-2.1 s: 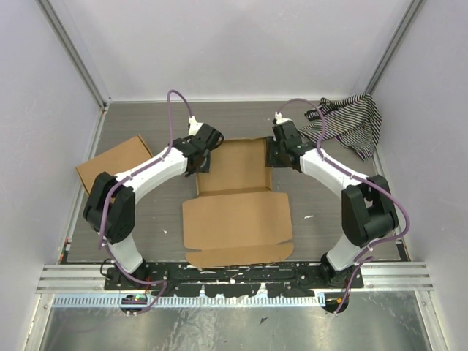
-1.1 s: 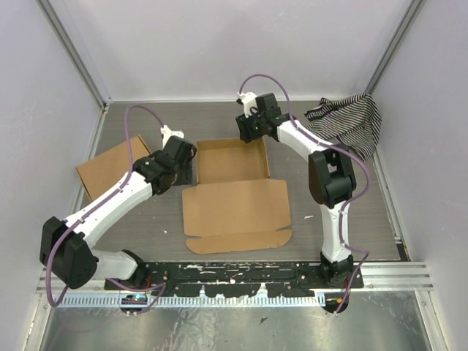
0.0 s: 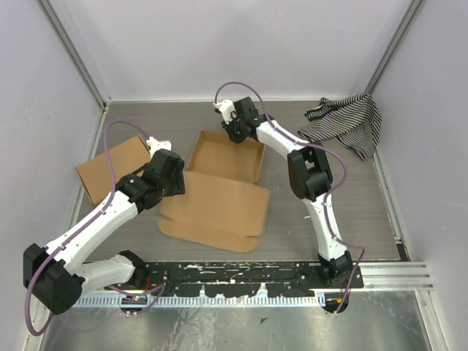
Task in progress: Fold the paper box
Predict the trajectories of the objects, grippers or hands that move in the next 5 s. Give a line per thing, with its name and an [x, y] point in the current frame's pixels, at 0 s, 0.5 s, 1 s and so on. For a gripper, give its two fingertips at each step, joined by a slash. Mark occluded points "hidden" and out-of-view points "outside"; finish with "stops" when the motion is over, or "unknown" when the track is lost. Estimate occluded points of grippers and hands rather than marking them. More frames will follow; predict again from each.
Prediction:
brown cardboard box with hinged lid: [218, 193] [242, 152] [170, 217] [171, 216] [173, 212] [194, 195] [236, 172] stops
plain brown cardboard box: [117, 170] [109, 160] [105, 159] [105, 159] [105, 159] [105, 155] [107, 146] stops
robot's left gripper: [164, 186]/[181, 184] [168, 185]/[185, 183] [170, 187]/[186, 185] [168, 188]/[183, 185] [158, 191]/[173, 188] [160, 193]/[176, 190] [170, 190]/[186, 187] [179, 187]/[194, 186] [176, 162]/[191, 159] [174, 164]/[187, 159] [182, 163]/[193, 158]
robot's right gripper: [233, 139]/[234, 138] [297, 159]/[299, 159] [227, 212]/[238, 208] [235, 200]/[247, 192] [210, 191]/[217, 182] [243, 192]/[243, 192] [270, 201]/[277, 201] [260, 174]/[278, 175] [275, 149]/[294, 154] [271, 144]/[286, 150] [271, 151]/[277, 154]

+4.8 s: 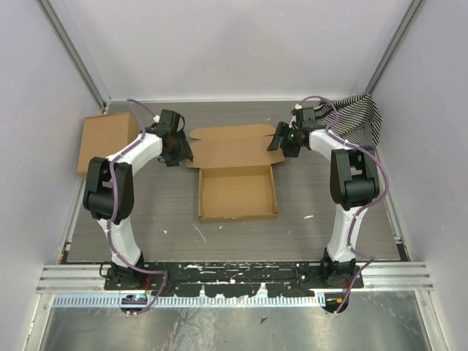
brown cardboard box with hinged lid: [236, 172] [236, 172] [235, 175] [231, 178] [229, 179] [228, 181] [228, 183] [230, 185] [230, 181] [231, 176] [230, 175]
robot's left gripper: [179, 164]/[191, 159] [184, 162]/[194, 157] [196, 150]/[205, 148] [205, 157]/[214, 156] [204, 158]/[213, 157] [204, 158]/[214, 157] [203, 157]/[212, 156] [199, 155]/[199, 155] [192, 156]/[192, 156] [191, 151]/[191, 151] [192, 149]/[192, 149]
robot's right gripper: [269, 150]/[280, 154] [272, 150]/[275, 151] [266, 151]/[268, 151] [260, 156]/[263, 156] [257, 157]/[261, 156] [255, 158]/[260, 157] [256, 159]/[261, 158] [267, 145]/[277, 145] [265, 142]/[275, 143] [269, 140]/[276, 141] [268, 145]/[269, 145]

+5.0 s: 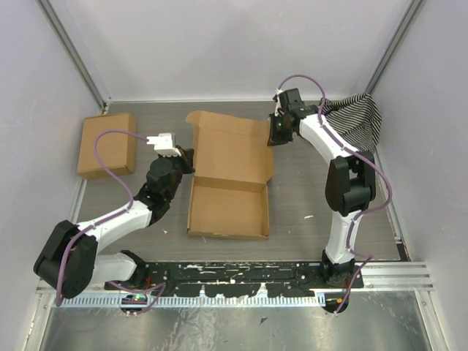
brown cardboard box with hinged lid: [230, 175] [233, 172] [237, 171] [237, 175] [235, 177] [235, 178] [232, 174] [232, 173] [235, 161] [236, 155] [232, 157]
robot's left gripper: [192, 149]/[192, 149] [176, 142]/[191, 140] [178, 131]/[194, 131] [177, 143]/[188, 144] [190, 142]/[190, 142] [190, 144]/[190, 144] [189, 140]/[189, 140] [192, 140]/[192, 140] [196, 134]/[196, 134] [200, 128]/[200, 128] [197, 136]/[197, 136]
robot's right gripper: [268, 145]/[269, 145] [270, 139]/[270, 139] [272, 134]/[272, 134] [274, 138]/[274, 138] [273, 140]/[273, 140] [270, 138]/[276, 137] [269, 132]/[277, 131] [272, 149]/[274, 149] [274, 137]/[274, 137] [274, 128]/[274, 128] [271, 132]/[271, 132]

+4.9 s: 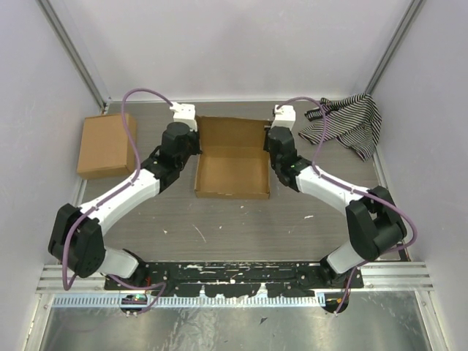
brown cardboard box with hinged lid: [233, 157] [230, 157] [233, 150] [231, 152] [233, 158] [234, 164] stops
robot's left gripper: [198, 135]/[198, 135] [196, 137]/[196, 137] [197, 135]/[197, 135] [197, 135]/[197, 135] [182, 154]/[194, 154] [161, 176]/[177, 174] [182, 175]/[198, 174] [189, 167]/[204, 166] [198, 161]/[213, 160] [205, 142]/[219, 140] [191, 163]/[206, 161]
robot's right gripper: [271, 132]/[271, 132] [266, 129]/[266, 129] [265, 119]/[265, 119] [267, 125]/[267, 125] [265, 156]/[271, 156] [273, 190]/[284, 188] [280, 158]/[294, 161] [264, 158]/[279, 162] [259, 161]/[273, 165] [257, 151]/[270, 156] [258, 155]/[273, 159]

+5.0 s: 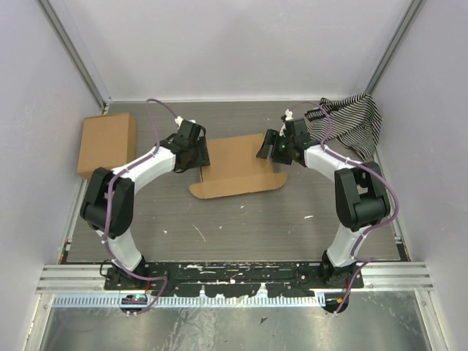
brown cardboard box with hinged lid: [235, 167] [237, 164] [237, 158] stops
robot's left gripper: [194, 165]/[208, 163] [202, 155]/[215, 153] [197, 147]/[213, 145] [186, 170]/[203, 167] [189, 170]/[206, 167] [193, 173]/[208, 170] [198, 177]/[212, 174] [201, 179]/[214, 176] [199, 178]/[213, 176] [197, 179]/[212, 177] [202, 178]/[216, 176]
robot's right gripper: [257, 156]/[272, 160] [255, 156]/[270, 160] [260, 147]/[278, 152] [270, 170]/[290, 173] [270, 172]/[289, 175] [266, 177]/[284, 179] [263, 177]/[280, 179] [263, 184]/[278, 185] [266, 168]/[286, 168] [266, 169]/[286, 169] [261, 174]/[279, 173]

